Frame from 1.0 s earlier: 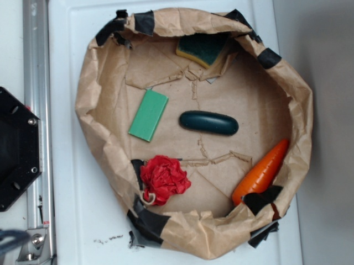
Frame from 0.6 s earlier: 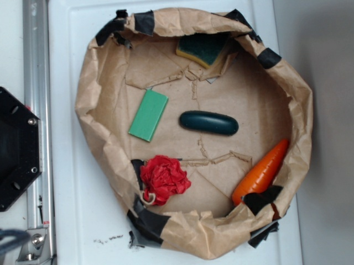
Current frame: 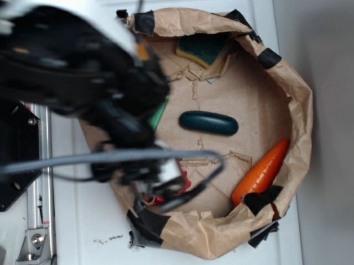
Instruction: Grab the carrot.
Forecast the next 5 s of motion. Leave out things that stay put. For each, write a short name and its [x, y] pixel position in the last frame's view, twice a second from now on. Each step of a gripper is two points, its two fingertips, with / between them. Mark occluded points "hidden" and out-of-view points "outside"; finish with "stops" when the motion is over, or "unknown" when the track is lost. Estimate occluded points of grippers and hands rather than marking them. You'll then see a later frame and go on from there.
orange toy carrot: [259, 174] [259, 174] [259, 174] [258, 175] [249, 177] [253, 179] [250, 175] [238, 182] stops
robot's right gripper: [139, 111]/[157, 176] [185, 121]/[208, 178] [195, 124]/[217, 178] [219, 140]/[243, 185] [239, 173]/[262, 223] [247, 189]/[265, 235] [240, 184]/[252, 217] [230, 160]/[237, 181] [225, 125]/[237, 158] [227, 157]/[241, 209] [228, 181]/[236, 232]

